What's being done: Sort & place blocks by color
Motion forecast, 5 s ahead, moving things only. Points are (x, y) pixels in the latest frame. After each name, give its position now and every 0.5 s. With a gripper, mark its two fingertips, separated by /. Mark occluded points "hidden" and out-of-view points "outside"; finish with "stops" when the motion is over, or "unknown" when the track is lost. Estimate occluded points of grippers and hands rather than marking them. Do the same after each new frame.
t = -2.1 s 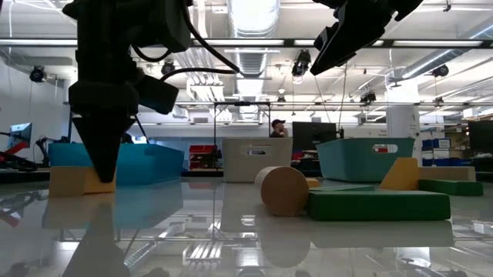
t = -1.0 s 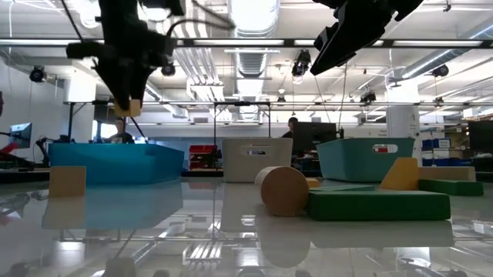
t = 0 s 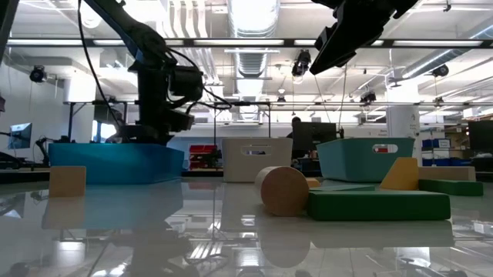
flat green block: (451, 187) (451, 187) (451, 187) (451, 187) (451, 187) (451, 187) (451, 187) (451, 188) (451, 177) (451, 164) (410, 108)
robot's left gripper: (155, 165)/(150, 168) (158, 163)/(151, 168) (161, 136)/(156, 141) (174, 91)/(177, 89) (192, 76)/(195, 65) (195, 72)/(198, 61) stops
robot's right gripper: (319, 64)/(313, 71) (319, 64)/(313, 72) (339, 84)/(336, 93) (367, 122)/(371, 125) (404, 115)/(407, 122) (455, 131)/(468, 138) (455, 174)/(477, 174) (456, 200)/(481, 196) (475, 198)/(487, 196) (474, 167)/(486, 169) (432, 106)/(440, 111)

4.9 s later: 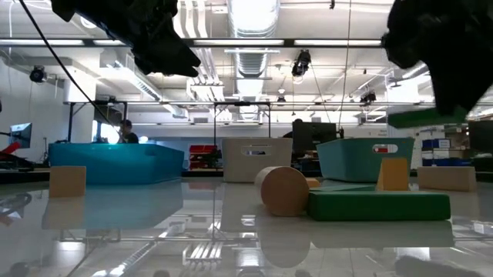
flat green block: (428, 117) (341, 74) (283, 82) hidden hidden hidden hidden hidden hidden hidden hidden
robot's left gripper: (195, 72)/(197, 63) (204, 47)/(206, 39) (188, 47)/(188, 38) (180, 41)/(180, 31) (180, 41)/(180, 32) (180, 42)/(180, 33) stops
robot's right gripper: (447, 115)/(456, 121) (353, 77)/(358, 81) (297, 85)/(299, 87) (273, 113)/(271, 114) (263, 147)/(262, 147) (264, 159)/(263, 160) (263, 157)/(262, 158) (265, 114)/(267, 118) (257, 71)/(256, 79) (273, 95)/(271, 101) (340, 107)/(344, 111)

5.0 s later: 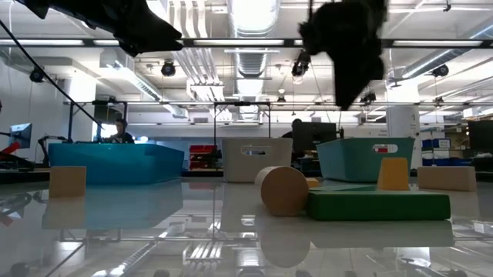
plain wooden rectangular block: (447, 178) (447, 178) (447, 178) (447, 178) (444, 178) (424, 156) (349, 99) (340, 87) (367, 118) hidden hidden
robot's right gripper: (340, 107)/(344, 111) (431, 142)/(445, 143) (441, 161)/(455, 161) (449, 179)/(461, 177) (442, 178)/(445, 178) (435, 162)/(439, 162) (343, 95)/(346, 96) (333, 81)/(336, 81) (367, 120)/(370, 120) (367, 147)/(370, 146) (363, 151)/(372, 148)

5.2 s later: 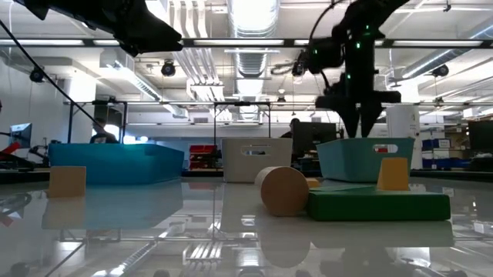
flat yellow block: (303, 183) (303, 183) (303, 183) (303, 183) (303, 183) (303, 183) hidden hidden hidden (230, 101) (145, 109)
robot's left gripper: (180, 45)/(179, 37) (180, 46)/(180, 37) (208, 51)/(210, 36) (244, 80)/(258, 62) (278, 117)/(302, 106) (292, 157)/(319, 153) (284, 177)/(313, 174) (276, 186)/(302, 186) (277, 186)/(292, 186) (222, 102)/(231, 104) (143, 111)/(151, 113)
robot's right gripper: (352, 140)/(362, 138) (318, 100)/(323, 102) (334, 91)/(334, 92) (339, 42)/(337, 44) (347, 42)/(345, 43) (343, 36)/(341, 36) (341, 38)/(339, 39) stops

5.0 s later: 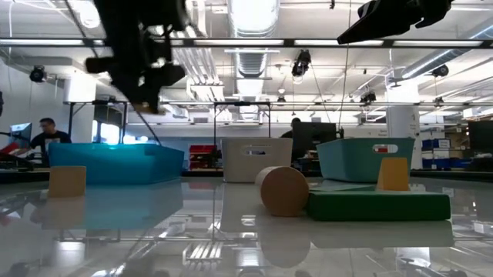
flat yellow block: (145, 109) (112, 138) hidden hidden hidden hidden hidden hidden hidden hidden hidden
robot's left gripper: (143, 111)/(151, 113) (109, 138)/(118, 141) (105, 150)/(116, 153) (105, 146)/(121, 150) (150, 116)/(166, 114) (153, 86)/(165, 67) (115, 144)/(145, 130) (88, 136)/(70, 130) (79, 144)/(39, 143) (96, 159)/(60, 163) (91, 163)/(53, 166)

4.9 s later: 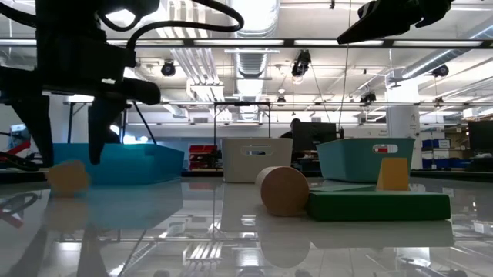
plain wooden rectangular block: (68, 178) (68, 182) (65, 182) (98, 169) (130, 156) (163, 143) (243, 51) (274, 10) (279, 4) (280, 2) (297, 46)
robot's left gripper: (90, 164)/(52, 167) (95, 161)/(60, 164) (104, 149)/(57, 152) (99, 156)/(51, 159) (83, 180)/(45, 186) (165, 139)/(160, 145) (263, 30)/(269, 27) (267, 19)/(274, 13) (274, 6)/outside (274, 3)/outside (259, 8)/outside
robot's right gripper: (340, 40)/(338, 41) (341, 40)/(338, 41) (341, 40)/(338, 41) (341, 40)/(338, 41) (341, 41)/(339, 42) (341, 40)/(339, 41) (319, 19)/(316, 21) outside/(294, 4) outside outside (283, 19)/(281, 25)

